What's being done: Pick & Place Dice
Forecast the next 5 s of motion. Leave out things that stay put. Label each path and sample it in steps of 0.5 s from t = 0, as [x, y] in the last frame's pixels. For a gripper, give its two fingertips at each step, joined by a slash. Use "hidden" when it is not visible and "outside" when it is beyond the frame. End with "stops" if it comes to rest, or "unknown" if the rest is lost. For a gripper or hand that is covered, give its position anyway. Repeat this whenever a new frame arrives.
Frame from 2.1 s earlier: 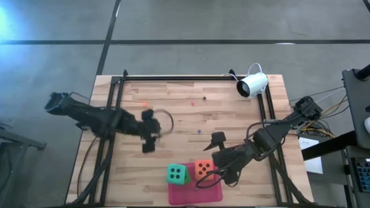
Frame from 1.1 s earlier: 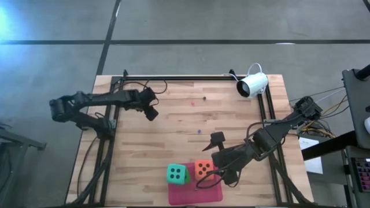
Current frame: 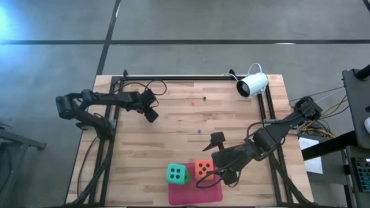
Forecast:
small dark die: hidden hidden hidden hidden hidden hidden [171, 144] [179, 166] [184, 183] hidden hidden
robot's left gripper: [148, 108]/[151, 112] [148, 108]/[151, 111] [149, 109]/[152, 111] [149, 110]/[150, 111] [155, 106]/[156, 107] [162, 109]/[162, 111] [172, 144]/[172, 146] [178, 169]/[177, 172] [186, 185]/[185, 187] [187, 184]/[183, 191] [189, 180]/[184, 190]

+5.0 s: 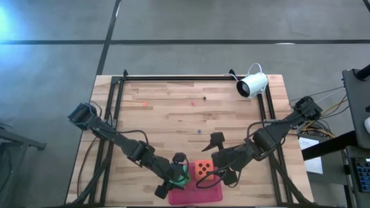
robot's left gripper: [189, 180]/[184, 190] [189, 177]/[185, 186] [183, 170]/[180, 178] [173, 136]/[172, 143] [154, 103]/[158, 108] [139, 97]/[145, 101] [142, 101]/[147, 106] [142, 101]/[147, 105] [143, 103]/[146, 106] [144, 104]/[145, 105] [150, 101]/[151, 102]

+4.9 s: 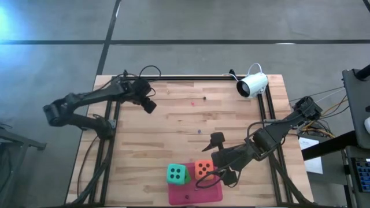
small orange die: hidden hidden [163, 148] [171, 159] [174, 169] [174, 176] [179, 181] [182, 182] hidden hidden [197, 184]
robot's left gripper: [148, 100]/[149, 101] [158, 116]/[159, 117] [165, 148]/[164, 150] [172, 162]/[172, 164] [175, 169]/[174, 171] [175, 176]/[174, 178] [182, 181]/[181, 183] [184, 181]/[181, 185] [185, 179]/[181, 186] [185, 179]/[181, 186] [178, 171]/[172, 179]

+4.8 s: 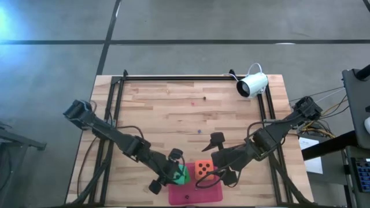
robot's left gripper: [184, 177]/[179, 185] [172, 152]/[168, 162] [161, 138]/[159, 147] [159, 137]/[157, 144] stops
robot's right gripper: [208, 172]/[203, 152] [208, 171]/[202, 152] [201, 145]/[201, 127] [202, 119]/[206, 103] [202, 119]/[206, 103] [199, 122]/[202, 106] [201, 126]/[203, 116] [199, 130]/[204, 123] [198, 131]/[202, 125] [197, 134]/[200, 129] [198, 132]/[199, 130]

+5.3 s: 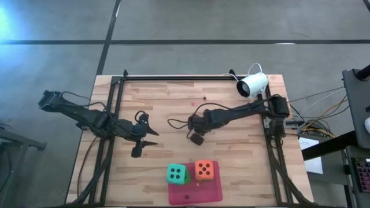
robot's right gripper: [198, 130]/[199, 128] [196, 133]/[197, 132] [192, 163]/[192, 161] [195, 174]/[194, 172] [193, 175]/[192, 173] [195, 179]/[193, 174] [198, 178]/[195, 172] [196, 168]/[194, 162] [198, 131]/[198, 128] [202, 119]/[203, 116] [209, 115]/[210, 113]

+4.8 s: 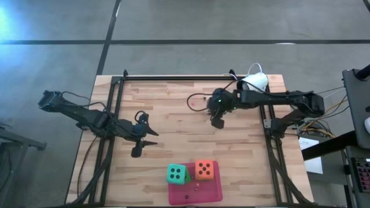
small black die: [205, 98] [205, 98] [205, 98] [205, 98] [205, 98] [205, 98] [205, 98] [205, 98] [203, 100] [204, 126] [205, 146]
robot's right gripper: [208, 115]/[208, 113] [208, 115]/[208, 113] [206, 106]/[207, 101] [205, 101]/[207, 96] [205, 101]/[206, 96] [204, 100]/[205, 95] [205, 99]/[205, 96] [205, 98]/[205, 97] [203, 100]/[204, 99] [204, 128]/[204, 126] [205, 151]/[204, 150]

